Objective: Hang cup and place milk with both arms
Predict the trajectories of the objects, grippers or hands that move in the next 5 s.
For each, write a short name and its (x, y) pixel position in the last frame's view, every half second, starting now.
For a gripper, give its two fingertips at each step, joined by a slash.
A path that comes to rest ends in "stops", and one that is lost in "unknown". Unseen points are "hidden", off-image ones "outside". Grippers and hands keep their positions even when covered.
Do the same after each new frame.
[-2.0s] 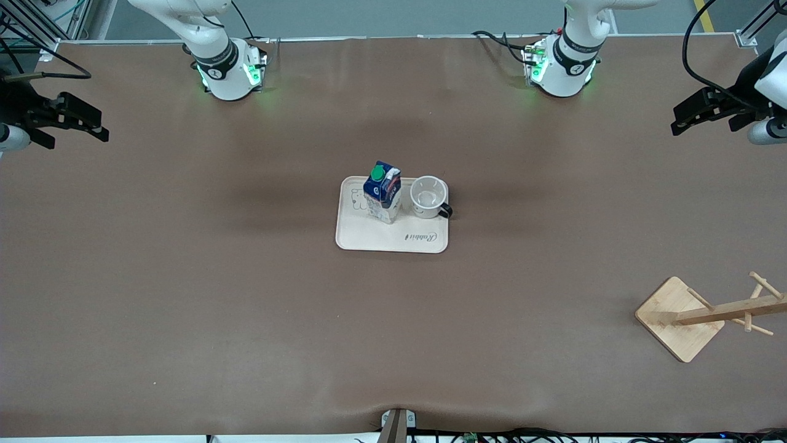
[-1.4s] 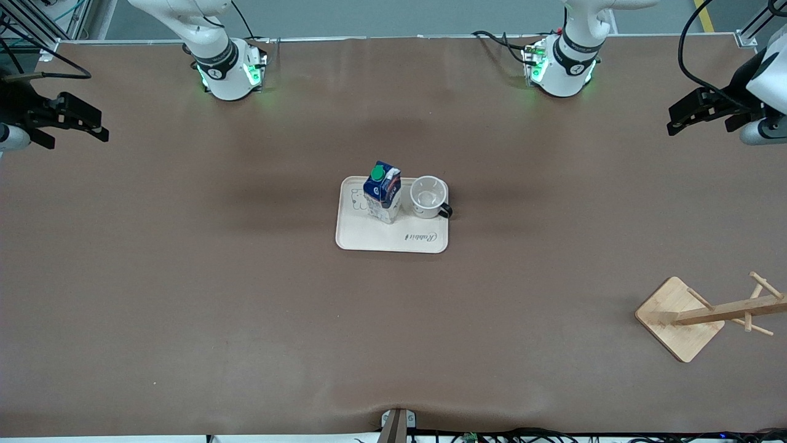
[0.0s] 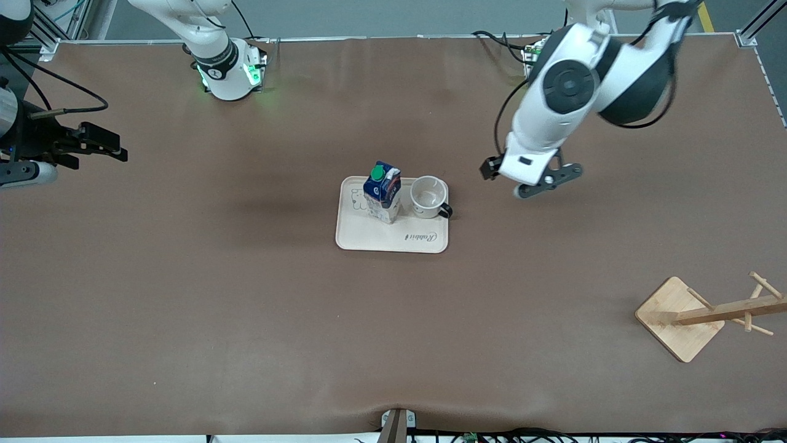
blue and white milk carton: (382, 193) (382, 193) (382, 193) (382, 193) (382, 193) (382, 193) (382, 193) (382, 193) (382, 193) (382, 193) (344, 200)
white smiley mug: (429, 197) (429, 197) (429, 197) (429, 197) (429, 200) (455, 198) (518, 197) (583, 201) (641, 206) (692, 220) (714, 233)
robot's left gripper: (491, 175)/(527, 161) (446, 187)/(472, 166) (427, 191)/(448, 169) (429, 189)/(443, 173) (435, 187)/(437, 185) (462, 182)/(464, 180) (534, 185)/(537, 183) (598, 188)/(601, 187) (663, 200)/(666, 200) (718, 216)/(722, 216) (747, 237)/(751, 237)
robot's right gripper: (80, 164)/(125, 157) (95, 175)/(137, 168) (102, 174)/(142, 175) (133, 173)/(169, 178) (186, 201)/(217, 210) (248, 188)/(281, 205) (295, 179)/(326, 199) (345, 169)/(372, 190) (363, 169)/(390, 190) (370, 169)/(392, 186) (365, 173)/(380, 185)

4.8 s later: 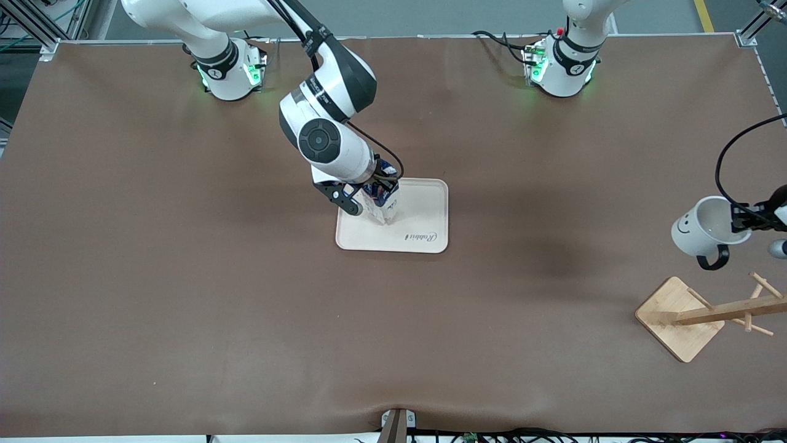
blue and white milk carton: (381, 193) (301, 208) (221, 222) (167, 231) stops
white smiley mug: (710, 229) (719, 238) (728, 246) (742, 246) (747, 245) (756, 247) (748, 279) (736, 299) (736, 288) stops
robot's left gripper: (734, 228)/(738, 228) (755, 246)/(759, 247) (755, 249)/(760, 250) (770, 249)/(774, 250) (777, 248)/(781, 249) outside (786, 251)/outside (759, 244)/outside (722, 214)/(772, 216) (706, 183)/(758, 183) (711, 179)/(764, 179)
robot's right gripper: (373, 171)/(388, 182) (318, 179)/(334, 191) (195, 207)/(214, 212) (132, 222)/(152, 221) (138, 221)/(158, 220) (135, 221)/(162, 220) (130, 222)/(167, 220) (110, 247)/(150, 245) (64, 259)/(113, 255) (32, 158)/(87, 154) (60, 139)/(112, 135)

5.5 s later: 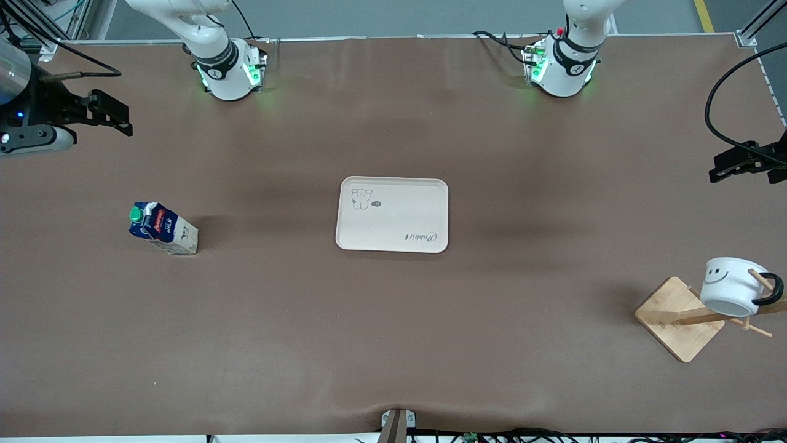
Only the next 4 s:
robot's left gripper: (713, 178)/(766, 178) (696, 166)/(752, 169) (670, 152)/(726, 154) (642, 146)/(693, 145) (655, 129)/(706, 127) (658, 131)/(709, 129) (659, 129)/(710, 126) (666, 121)/(718, 118) (665, 120)/(717, 117)

